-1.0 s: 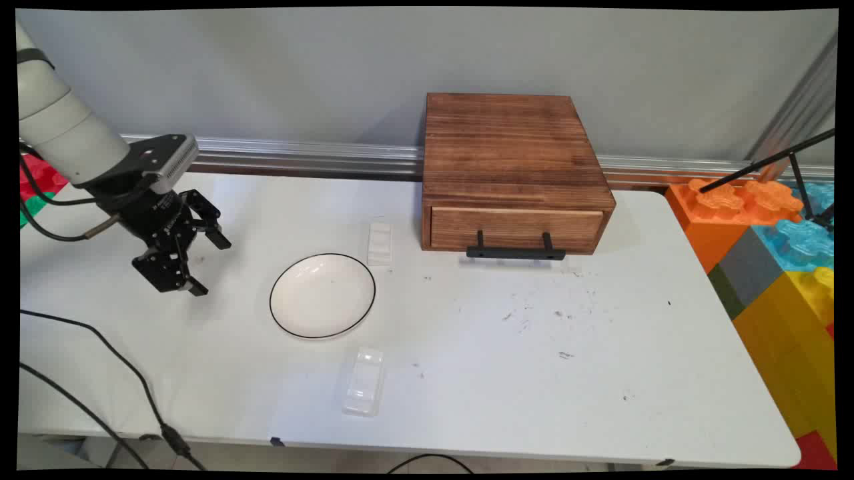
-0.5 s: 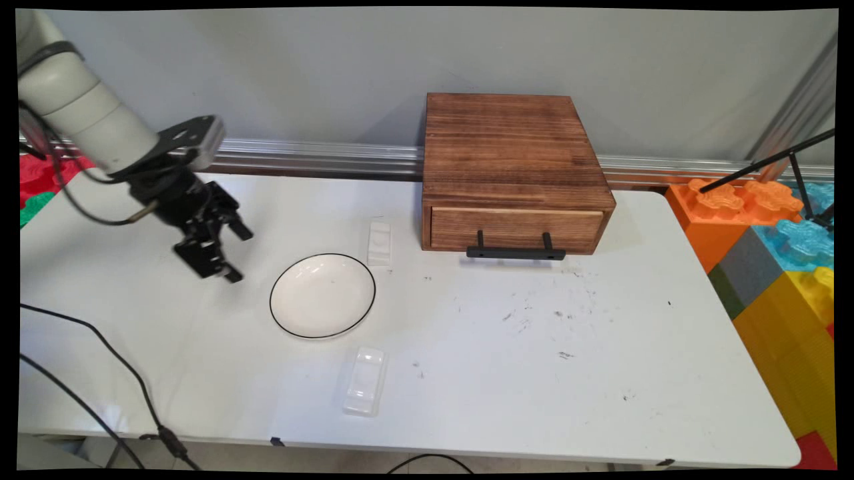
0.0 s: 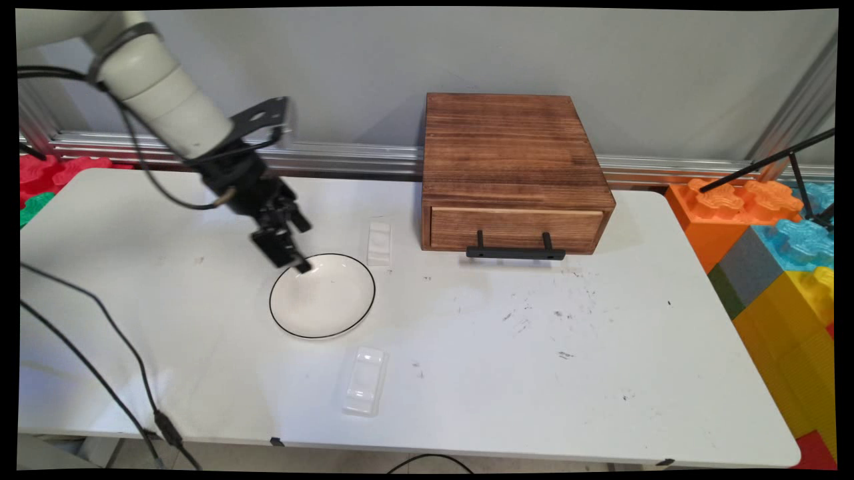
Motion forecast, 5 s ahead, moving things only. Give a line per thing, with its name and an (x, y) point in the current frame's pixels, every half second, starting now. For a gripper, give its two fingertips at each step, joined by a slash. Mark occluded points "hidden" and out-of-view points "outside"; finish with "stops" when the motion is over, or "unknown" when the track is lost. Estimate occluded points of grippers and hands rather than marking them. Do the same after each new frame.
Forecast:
wooden drawer with black handle: (515, 229) (515, 229) (515, 229) (515, 229) (515, 229) (515, 229) (515, 230) (515, 233) (518, 244) (521, 256) (524, 268)
black two-finger gripper: (306, 268)/(306, 228) (394, 259)/(386, 217) (464, 248)/(452, 209) (483, 259)/(472, 219) (502, 270)/(491, 229) (515, 282)/(507, 240) (512, 293)/(506, 248) (518, 307)/(511, 256) (523, 336)/(514, 281) (528, 365)/(517, 306) (532, 397)/(520, 333)

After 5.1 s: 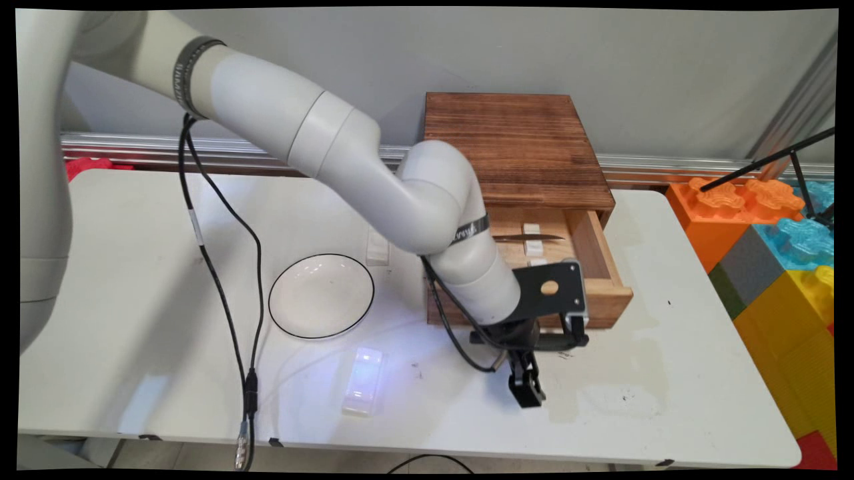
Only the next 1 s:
wooden drawer with black handle: (524, 271) (529, 286) (531, 296)
silver table knife: (515, 237) (519, 257) (522, 271)
white cutlery rest: (532, 240) (537, 258) (539, 272)
white cutlery rest: (539, 275) (543, 296) (547, 311)
black two-finger gripper: (532, 403)/(520, 337) (534, 439)/(522, 369) (538, 463)/(524, 389)

